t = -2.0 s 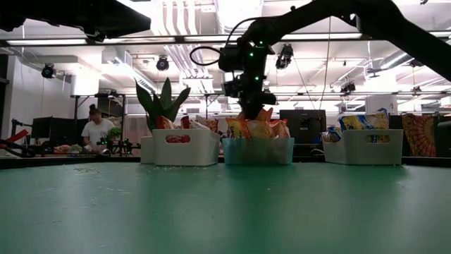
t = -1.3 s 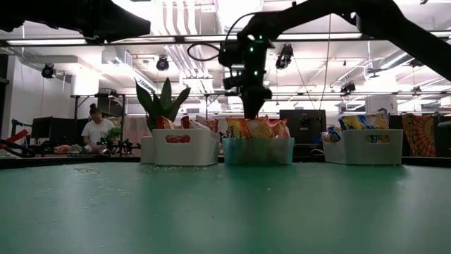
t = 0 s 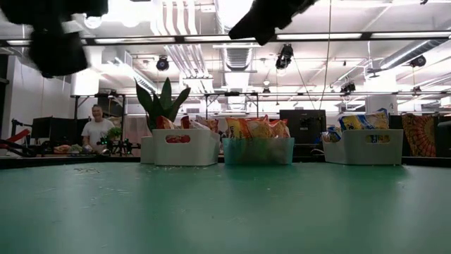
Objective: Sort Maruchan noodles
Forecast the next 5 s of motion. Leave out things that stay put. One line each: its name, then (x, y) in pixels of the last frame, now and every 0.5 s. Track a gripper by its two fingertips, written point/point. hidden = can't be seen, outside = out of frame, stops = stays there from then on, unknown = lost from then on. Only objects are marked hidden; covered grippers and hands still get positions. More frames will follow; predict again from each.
orange Maruchan noodle packet: hidden hidden hidden (2, 168) (42, 165) (106, 161) (114, 161) (114, 161) (112, 161) (120, 161) (121, 158)
robot's left gripper: (79, 67)/(68, 41) outside outside (97, 71)/(79, 77) outside (133, 75)/(131, 78) (93, 97)/(93, 97) (83, 126)/(83, 126) (75, 148)/(75, 148) (82, 163)/(82, 163) (86, 163)/(86, 163)
robot's right gripper: (230, 34)/(230, 34) (250, 51)/(250, 51) (257, 41)/(257, 41) (287, 63)/(287, 63) (288, 75)/(288, 75) (270, 66)/(270, 66) (261, 105)/(263, 108) (221, 116)/(238, 140) (197, 129)/(216, 162) (181, 131)/(200, 163) (153, 132)/(173, 162)

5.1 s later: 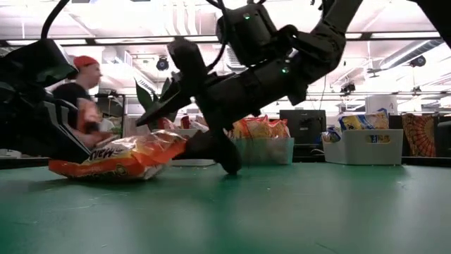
orange Maruchan noodle packet: (121, 157) (121, 156) (153, 134) (220, 79) (255, 58) (266, 95) (270, 126) (271, 137) stops
robot's left gripper: (87, 162)/(87, 162) (89, 158)/(89, 158) (93, 103)/(93, 103) (113, 28)/(113, 28) (116, 27)/(116, 27) (116, 30)/(116, 30) (116, 32)/(116, 32) (116, 32)/(116, 32) (116, 32)/(116, 32) (119, 35)/(119, 35) (120, 8)/(120, 8)
robot's right gripper: (142, 127)/(160, 158) (144, 143)/(149, 151) (168, 129)/(170, 132) (230, 47)/(231, 49) (262, 44)/(263, 44) (269, 85)/(271, 85) (269, 117)/(270, 117) (263, 132)/(265, 131) (260, 97)/(268, 97) (260, 124)/(260, 124) (259, 95)/(259, 95)

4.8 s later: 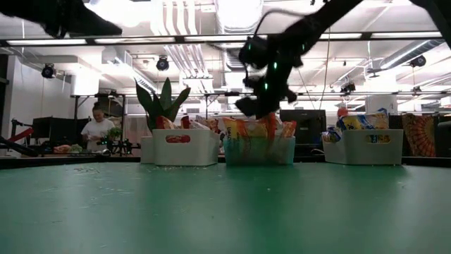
robot's left gripper: (119, 31)/(119, 31) outside (89, 15)/(89, 15) (90, 24)/(90, 24) (91, 34)/(91, 34) (94, 32)/(94, 32) (111, 42)/(111, 42) (112, 52)/(112, 52) stops
robot's right gripper: (259, 124)/(259, 124) (262, 63)/(262, 63) (308, 65)/(308, 65) (334, 64)/(334, 64) (346, 53)/(346, 53) (351, 48)/(351, 48) (351, 48)/(351, 48) (350, 60)/(349, 60) (349, 70)/(349, 70) stops

